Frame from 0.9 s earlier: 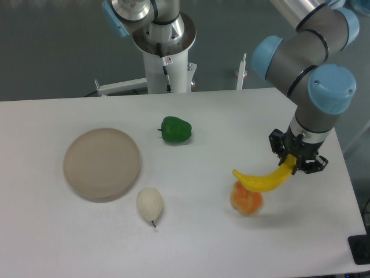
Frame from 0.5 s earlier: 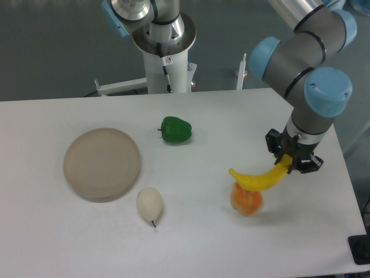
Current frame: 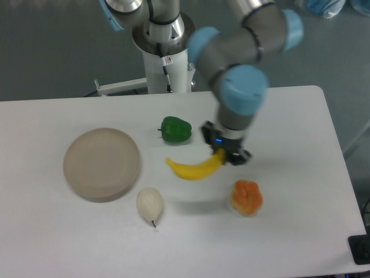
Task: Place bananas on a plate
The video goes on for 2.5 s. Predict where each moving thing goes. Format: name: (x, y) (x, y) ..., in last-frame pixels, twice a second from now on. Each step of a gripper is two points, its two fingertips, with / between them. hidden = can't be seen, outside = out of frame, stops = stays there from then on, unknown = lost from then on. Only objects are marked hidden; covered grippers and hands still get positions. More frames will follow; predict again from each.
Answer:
yellow banana: (201, 169) (121, 168) (102, 169) (97, 168) stops
black robot gripper: (214, 153)/(226, 163) (132, 155)/(143, 165) (112, 158)/(123, 169) (118, 160)/(139, 178) (174, 161)/(203, 183) (250, 162)/(281, 183)

